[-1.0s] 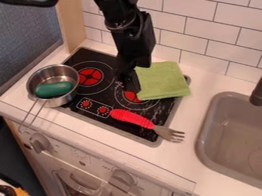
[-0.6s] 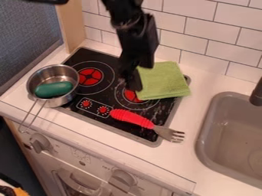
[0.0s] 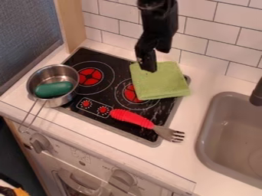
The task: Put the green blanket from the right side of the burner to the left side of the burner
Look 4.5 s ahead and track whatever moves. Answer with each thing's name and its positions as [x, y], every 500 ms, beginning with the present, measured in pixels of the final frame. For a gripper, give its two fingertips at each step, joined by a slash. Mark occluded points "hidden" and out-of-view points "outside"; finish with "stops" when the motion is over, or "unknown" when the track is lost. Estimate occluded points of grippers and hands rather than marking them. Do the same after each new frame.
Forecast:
folded green cloth: [159, 81] [159, 81] [159, 81] [155, 81] [145, 79] [125, 74] [102, 67] [87, 60] [84, 59] [90, 59]
black robot gripper: [151, 71]/[164, 52] [155, 77]/[169, 58] [156, 88]/[170, 71] [146, 89]/[159, 74] [135, 88]/[147, 73] [117, 83]/[128, 68] [92, 73]/[103, 59] [75, 68]/[84, 54] [72, 63]/[81, 49] [83, 50]/[93, 35]

